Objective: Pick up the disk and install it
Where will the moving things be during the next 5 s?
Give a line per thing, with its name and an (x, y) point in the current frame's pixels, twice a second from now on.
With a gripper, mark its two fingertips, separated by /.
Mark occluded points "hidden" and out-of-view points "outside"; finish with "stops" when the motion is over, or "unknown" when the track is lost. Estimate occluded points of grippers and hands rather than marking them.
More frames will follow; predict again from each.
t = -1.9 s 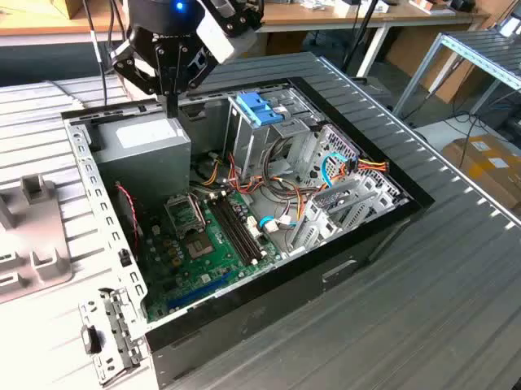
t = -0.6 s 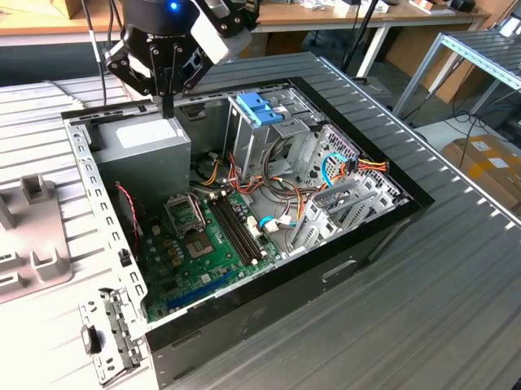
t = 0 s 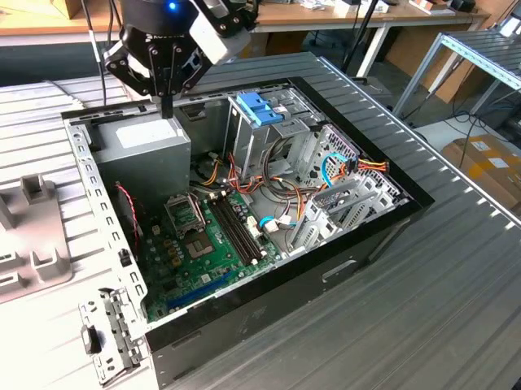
gripper: (172, 120)/(171, 121) (171, 121)/(170, 121) (168, 121)/(167, 121) (166, 122)/(166, 122) (165, 122)/(164, 122) (164, 122)/(163, 122) (162, 123)/(162, 123) (160, 123)/(160, 123) (158, 124)/(158, 124) stops

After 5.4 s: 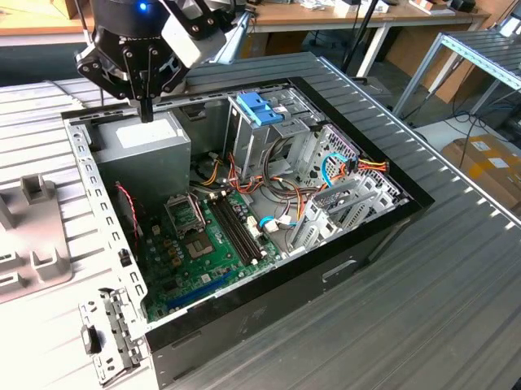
gripper: (153, 125)/(153, 125) (152, 125)/(151, 125) (150, 126)/(150, 126) (148, 126)/(148, 126) (147, 126)/(147, 126) (146, 126)/(146, 127) (146, 127)/(145, 127) (145, 127)/(144, 127) (144, 127)/(143, 127) (141, 128)/(141, 128) (140, 128)/(139, 128)

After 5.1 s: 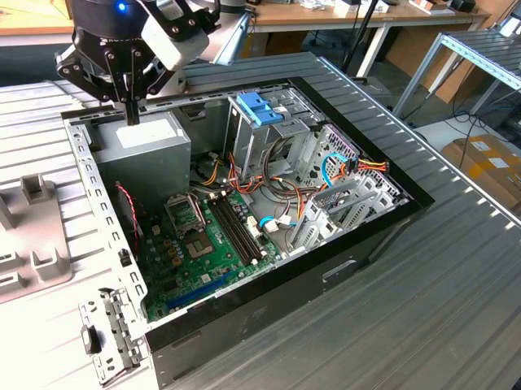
gripper: (139, 128)/(139, 128) (138, 128)/(138, 129) (136, 129)/(136, 129) (134, 129)/(133, 130) (132, 130)/(131, 130) (130, 130)/(130, 130) (128, 131)/(127, 131) (126, 131)/(125, 131) (124, 132)/(123, 132) (120, 133)/(120, 133) (117, 133)/(117, 134)

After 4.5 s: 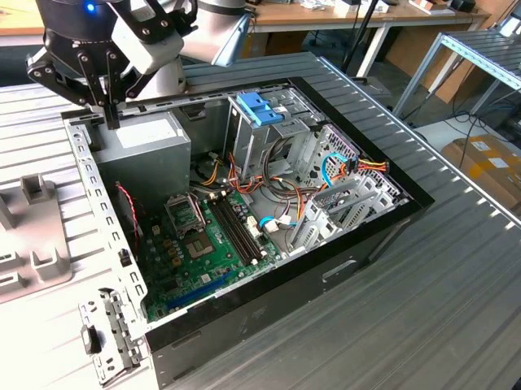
gripper: (120, 133)/(120, 133) (117, 133)/(117, 134) (114, 134)/(114, 134) (111, 135)/(111, 135) (109, 135)/(108, 136) (106, 136)/(106, 136) (103, 137)/(103, 137) (101, 137)/(101, 137) (99, 138)/(98, 138) (97, 138)/(96, 139) (94, 139)/(94, 139)

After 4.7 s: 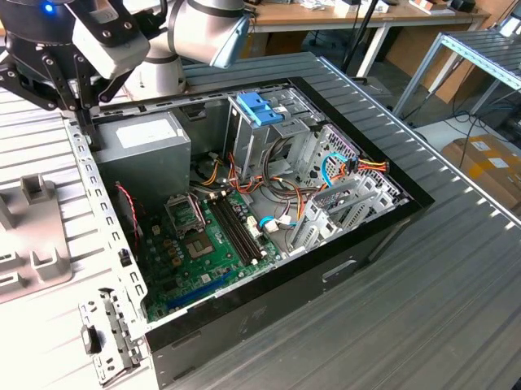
gripper: (96, 139)/(95, 139) (93, 139)/(93, 139) (91, 140)/(90, 140) (88, 140)/(88, 140) (86, 141)/(85, 141) (84, 141)/(83, 141) (81, 142)/(80, 142) (78, 143)/(78, 143) (76, 143)/(76, 143) (74, 144)/(74, 144) (72, 144)/(71, 144)

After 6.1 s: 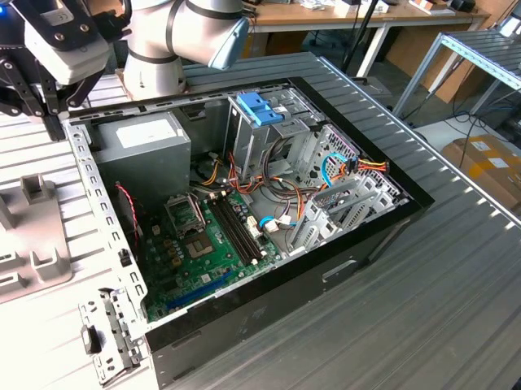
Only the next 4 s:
gripper: (68, 145)/(67, 146) (65, 146)/(65, 146) (63, 147)/(62, 147) (61, 147)/(60, 147) (58, 148)/(57, 148) (55, 149)/(54, 149) (52, 149)/(52, 149) (49, 150)/(48, 150) (46, 151)/(46, 151)

